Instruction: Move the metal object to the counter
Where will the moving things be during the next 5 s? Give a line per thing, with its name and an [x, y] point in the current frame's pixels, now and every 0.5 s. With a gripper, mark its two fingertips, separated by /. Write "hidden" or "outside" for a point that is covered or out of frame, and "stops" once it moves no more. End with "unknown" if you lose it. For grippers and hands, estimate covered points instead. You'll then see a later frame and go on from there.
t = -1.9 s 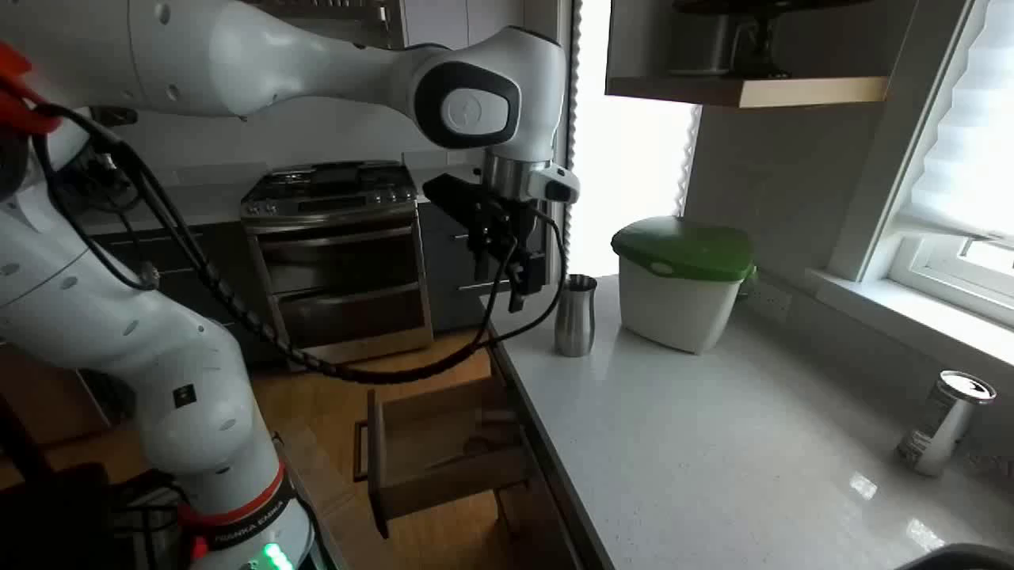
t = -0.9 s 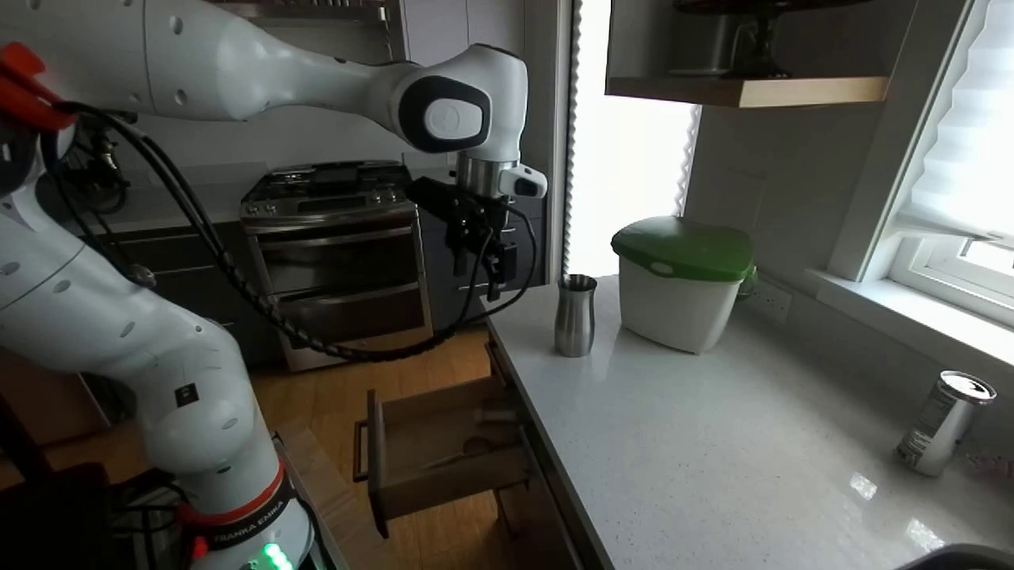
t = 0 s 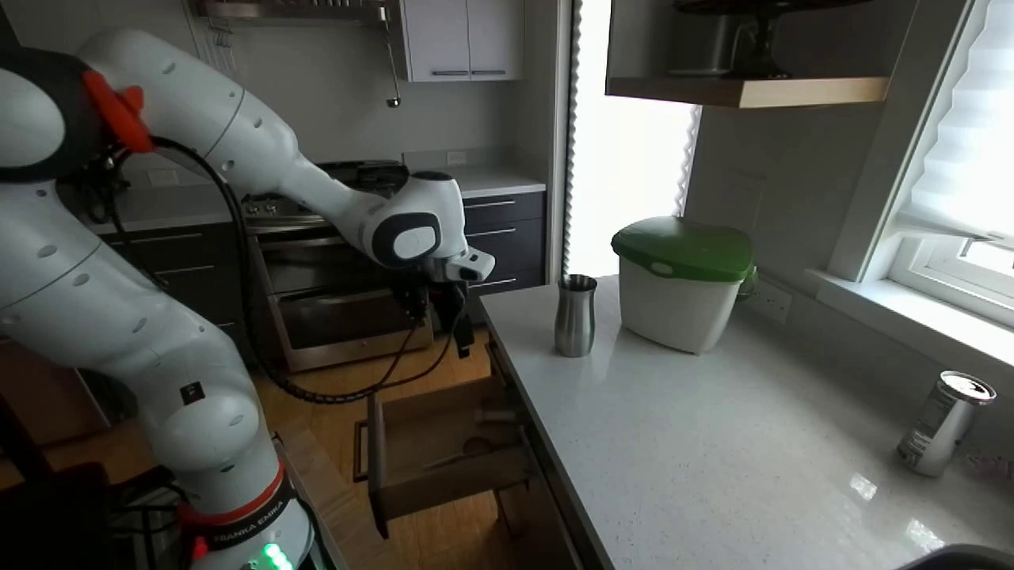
gripper: [465, 355]/[449, 333] [463, 366]/[446, 344] [452, 371]/[437, 348] [443, 390]/[433, 364] [437, 419]/[431, 390] [437, 430]/[430, 402] [438, 429]/[431, 401] [455, 422]/[449, 394] [466, 453]/[462, 423] [477, 459]/[473, 431] [480, 451]/[478, 441]

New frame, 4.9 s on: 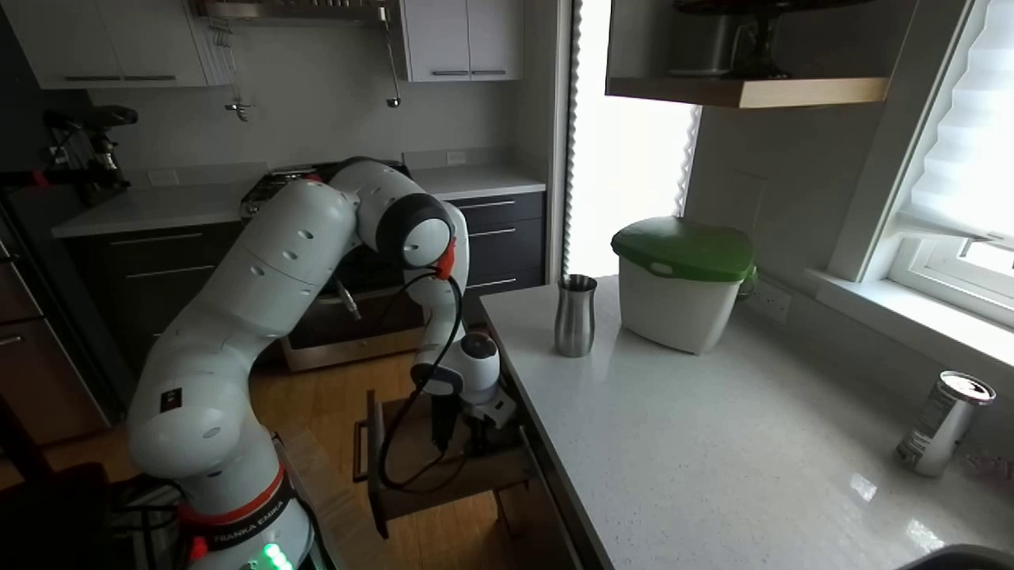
small metal strainer: [490, 445] [490, 445] [490, 445] [487, 443] hidden hidden hidden hidden hidden hidden [531, 283]
gripper: [479, 454]/[477, 439] [481, 444]/[480, 442] [473, 442]/[473, 441] [449, 437]/[449, 435] [432, 421]/[432, 419] [409, 401]/[409, 400] [410, 372]/[410, 370] [407, 339]/[407, 338] [433, 299]/[433, 297] [481, 275]/[482, 273] [503, 282]/[503, 281]

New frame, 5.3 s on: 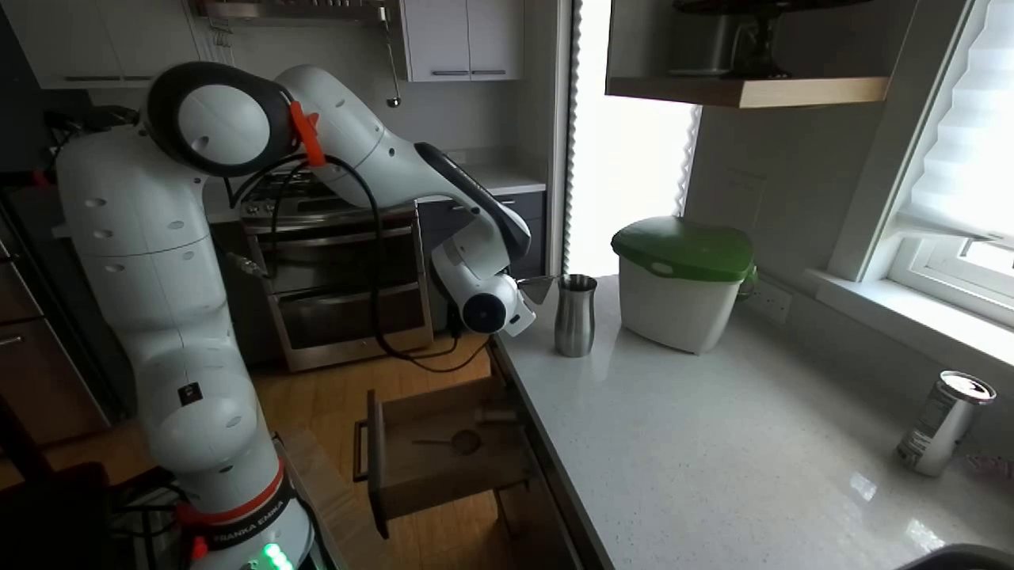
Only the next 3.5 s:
gripper: [503, 282]/[503, 281] [511, 287]/[511, 285] [521, 297]/[521, 295] [530, 302]/[530, 299] [533, 314]/[532, 291] [520, 316]/[518, 281] [501, 310]/[495, 274] [499, 317]/[492, 283]

